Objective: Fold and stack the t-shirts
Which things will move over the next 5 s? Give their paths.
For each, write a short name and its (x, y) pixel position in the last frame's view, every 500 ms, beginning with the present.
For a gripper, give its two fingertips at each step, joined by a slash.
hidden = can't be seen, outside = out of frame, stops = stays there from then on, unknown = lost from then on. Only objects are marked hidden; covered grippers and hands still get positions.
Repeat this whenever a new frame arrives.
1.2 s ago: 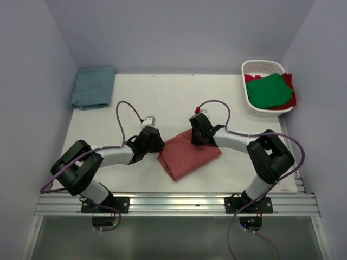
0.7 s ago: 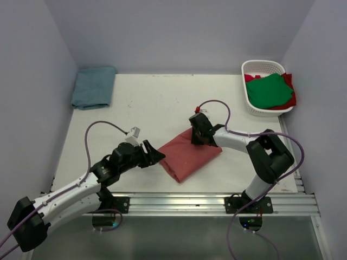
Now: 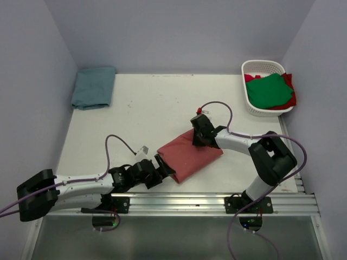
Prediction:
folded salmon-red t-shirt: (190, 155) (193, 159) (194, 160) (175, 150) (135, 115) (102, 73) (89, 64) (93, 80) (93, 85) (92, 87) (91, 89)
robot's left gripper: (162, 180)/(174, 172) (173, 171)/(185, 161) (181, 165)/(181, 165) (169, 156)/(169, 156) (131, 114)/(131, 114) (99, 63)/(99, 63) (80, 54)/(80, 54) (90, 82)/(90, 82) (85, 95)/(89, 80) (86, 61)/(86, 61) (104, 90)/(104, 90)
robot's right gripper: (195, 142)/(195, 142) (198, 149)/(198, 149) (198, 151)/(198, 151) (197, 143)/(206, 143) (204, 142)/(213, 142) (207, 149)/(215, 148) (211, 153)/(218, 153) (210, 150)/(217, 150) (209, 152)/(219, 152) (213, 155)/(214, 155) (215, 155)/(215, 155)

